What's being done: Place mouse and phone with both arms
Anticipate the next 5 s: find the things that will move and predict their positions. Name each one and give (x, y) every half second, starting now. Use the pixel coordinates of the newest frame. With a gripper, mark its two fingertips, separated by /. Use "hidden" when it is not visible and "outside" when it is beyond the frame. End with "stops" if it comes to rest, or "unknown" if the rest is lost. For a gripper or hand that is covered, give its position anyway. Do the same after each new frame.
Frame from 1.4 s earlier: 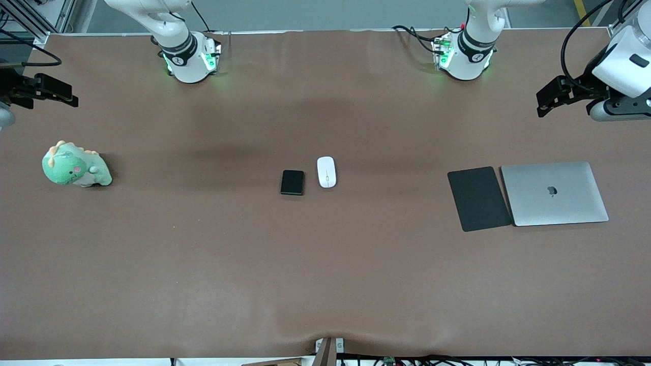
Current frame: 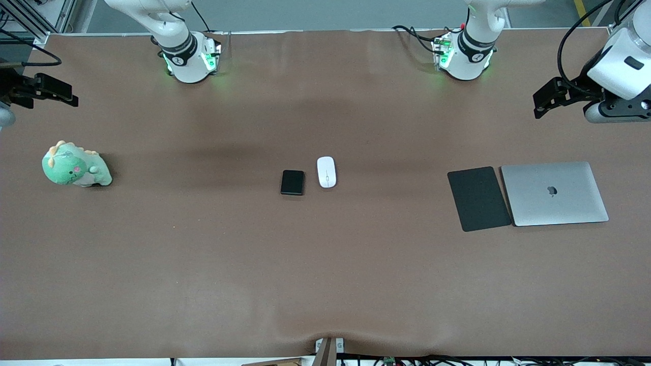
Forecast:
white computer mouse: (327, 172) (327, 172) (327, 172) (327, 172) (327, 172) (327, 172) (327, 172) (327, 172) (334, 179) (346, 190) hidden
robot's left gripper: (537, 115)/(583, 113) (536, 115)/(582, 113) (494, 124)/(537, 121) (404, 154)/(441, 152) (342, 162)/(374, 161) (321, 168)/(349, 166) (316, 173)/(340, 170) (317, 173)/(340, 171) (317, 173)/(338, 171) (323, 181)/(340, 179) (380, 205)/(400, 200)
robot's right gripper: (35, 105)/(76, 103) (36, 104)/(77, 102) (36, 104)/(77, 102) (37, 104)/(78, 102) (37, 104)/(78, 102) (38, 105)/(79, 103) (63, 124)/(102, 120) (77, 132)/(114, 127) (98, 142)/(133, 135) (126, 153)/(157, 147) (154, 152)/(186, 149)

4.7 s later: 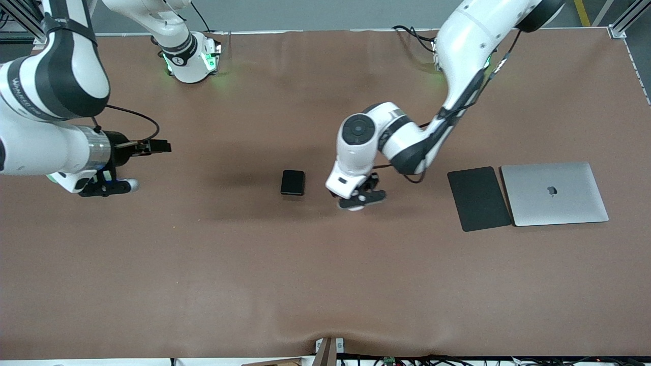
white computer mouse: (352, 195) hidden (471, 201) (474, 200) stops
robot's left gripper: (341, 196)/(359, 192) (424, 212)/(444, 206) (466, 211)/(484, 205) (480, 206)/(496, 201) (472, 202)/(489, 199) (471, 202)/(488, 198) (483, 214)/(510, 208) (495, 219)/(526, 210) (513, 213)/(547, 201) (553, 196)/(593, 188) (575, 163)/(621, 158)
robot's right gripper: (138, 151)/(169, 147) (170, 156)/(202, 153) (199, 166)/(230, 163) (223, 172)/(253, 169) (254, 180)/(283, 177) (270, 182)/(297, 179) (279, 181)/(305, 181) stops

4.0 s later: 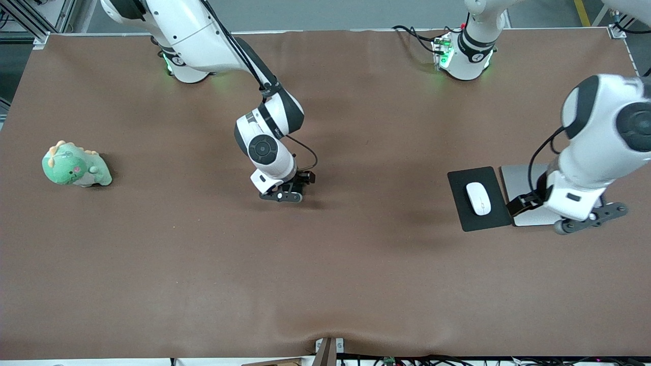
small black phone: (293, 182) (293, 182) (293, 182) (293, 182) (292, 182) (282, 182) (255, 180) (228, 179) (201, 177) (175, 176) (159, 175)
robot's left gripper: (515, 213)/(549, 201) (554, 194)/(594, 187) (575, 162)/(621, 157) (566, 149)/(612, 145) (563, 133)/(608, 130) (564, 128)/(610, 125) (561, 127)/(607, 125) (562, 126)/(609, 124) (561, 126)/(608, 124) (557, 126)/(603, 124) (553, 124)/(600, 123)
robot's right gripper: (283, 179)/(308, 181) (283, 179)/(307, 181) (281, 178)/(306, 180) (281, 178)/(306, 180) (281, 180)/(305, 181) (272, 181)/(293, 182) (250, 180)/(272, 184) (217, 175)/(239, 179) (189, 175)/(211, 178) (163, 174)/(184, 175) (148, 174)/(169, 174)

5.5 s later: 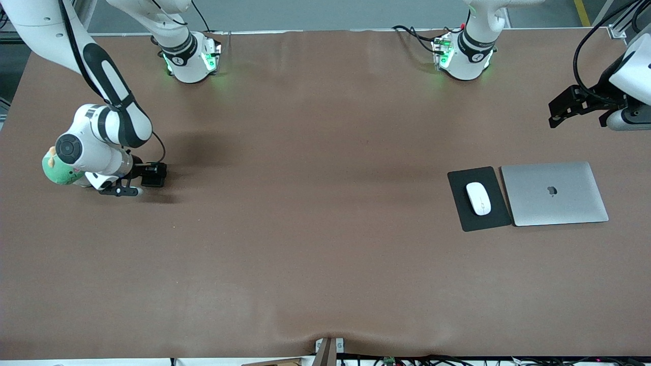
robot's right gripper: (144, 174)/(163, 174) (143, 172)/(166, 173) (130, 175)/(156, 175) (105, 162)/(135, 161) (94, 159)/(125, 157) (67, 151)/(103, 148) (60, 124)/(100, 116) (52, 111)/(93, 103) stops

